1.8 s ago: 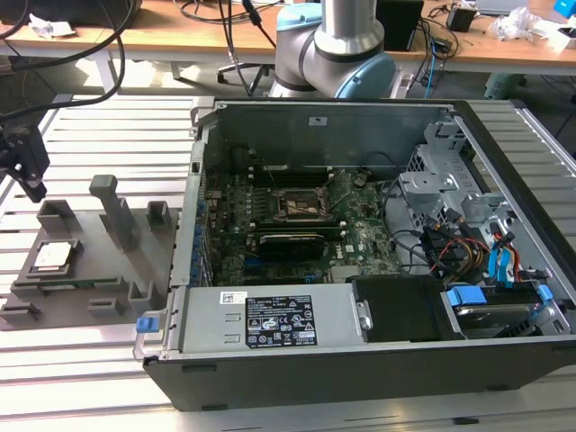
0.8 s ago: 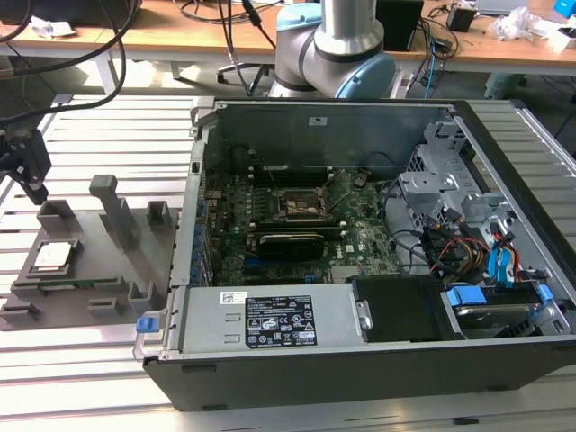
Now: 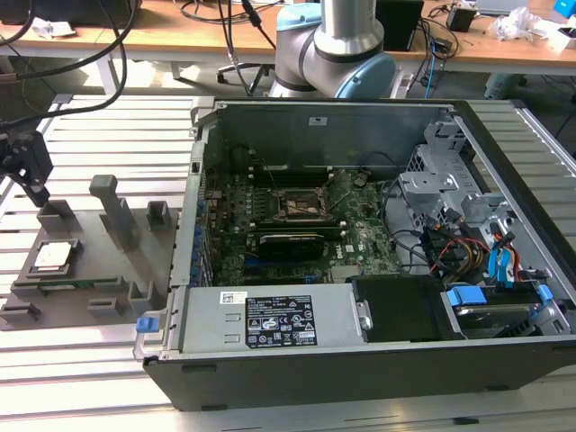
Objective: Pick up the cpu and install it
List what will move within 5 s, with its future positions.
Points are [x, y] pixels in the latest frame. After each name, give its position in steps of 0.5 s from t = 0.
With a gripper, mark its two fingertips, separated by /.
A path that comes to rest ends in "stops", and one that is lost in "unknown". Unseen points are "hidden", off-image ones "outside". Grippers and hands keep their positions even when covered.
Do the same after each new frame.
gripper: [43, 205]/outside [44, 206]/outside [51, 216]/[7, 217] [53, 219]/[9, 220] [54, 219]/[10, 222] [53, 221]/[9, 224] [52, 223]/[9, 227] [53, 225]/[10, 229] [54, 227]/[11, 230] [56, 229]/[13, 232] [57, 231]/[15, 234]

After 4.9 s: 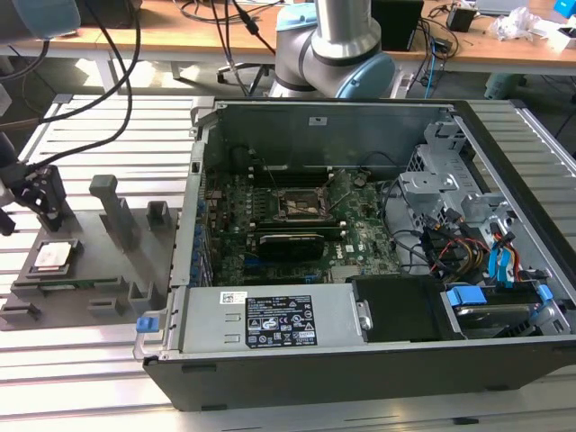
gripper: [57, 230]/[14, 234] [59, 233]/[17, 237] [60, 237]/[18, 240] [60, 241]/[18, 245] [63, 244]/[21, 247] [65, 246]/[24, 250] [68, 249]/[27, 253] [70, 252]/[30, 256] [72, 255]/[32, 259] stops

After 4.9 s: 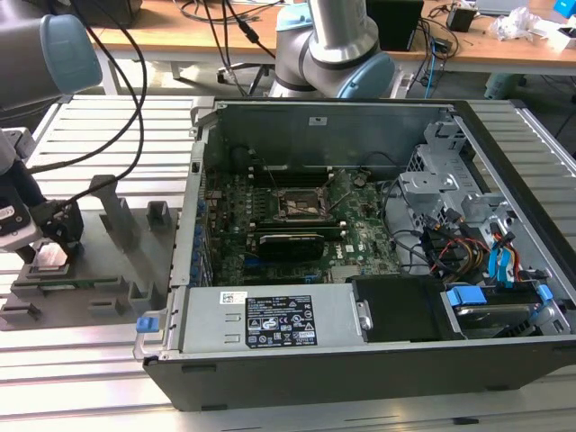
square silver CPU: [53, 256] [53, 256] [53, 256] [53, 256] [52, 256] [52, 255] [49, 253] [46, 251] [43, 248] [40, 244] [37, 240]
gripper: [74, 257]/[35, 261] [75, 257]/[36, 261] [72, 258]/[40, 262] [72, 258]/[40, 262] [72, 258]/[40, 262] [71, 258]/[39, 261] [69, 255]/[37, 258] [67, 253]/[35, 256] [65, 249]/[32, 252] [62, 245]/[29, 249] [59, 241]/[25, 244]

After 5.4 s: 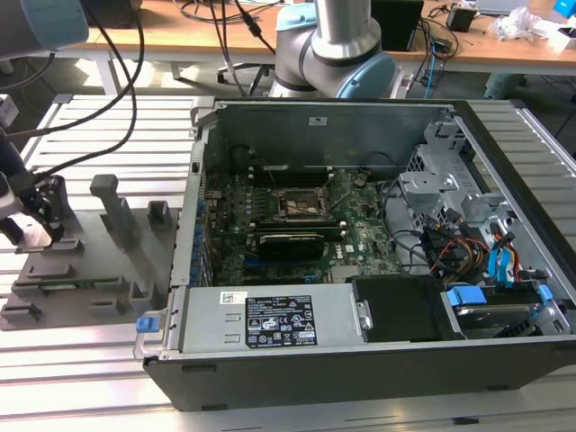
square silver CPU: [35, 238] [33, 234] [30, 231] [28, 229] [25, 226] [22, 223] [19, 220] [15, 215] [11, 210] [7, 204] [5, 199]
gripper: [57, 239]/[24, 242] [55, 236]/[21, 239] [54, 233]/[19, 237] [52, 230]/[17, 234] [49, 227]/[14, 231] [47, 225]/[12, 228] [45, 222]/[9, 225] [42, 217]/[5, 220] [39, 212]/[2, 216] [35, 207]/outside [32, 202]/outside

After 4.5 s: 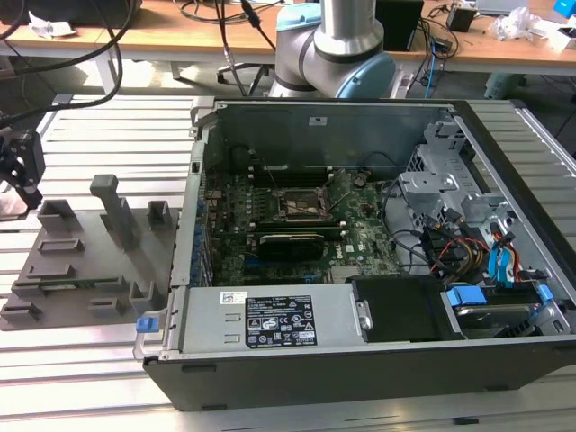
square silver CPU: [7, 204] [5, 199] [2, 194] [1, 189] [0, 185] hidden hidden hidden hidden hidden hidden
gripper: [35, 207]/outside [32, 202]/outside [28, 197]/outside [25, 192]/outside [22, 188]/outside [18, 183]/outside [14, 177]/outside [10, 172]/outside [6, 165]/outside outside outside

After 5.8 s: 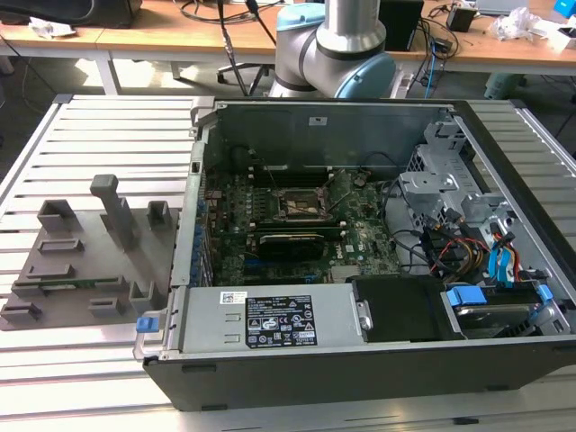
square silver CPU: hidden hidden hidden hidden hidden [8, 146] [14, 146] [22, 147] [32, 147] [43, 147] [51, 147]
gripper: outside [1, 151]/outside [11, 151]/outside [20, 151]/outside [27, 151]/outside [36, 151]/outside [44, 151]/[0, 154] [54, 151]/[10, 154] [63, 151]/[20, 154] [73, 150]/[30, 154] [84, 150]/[41, 153]

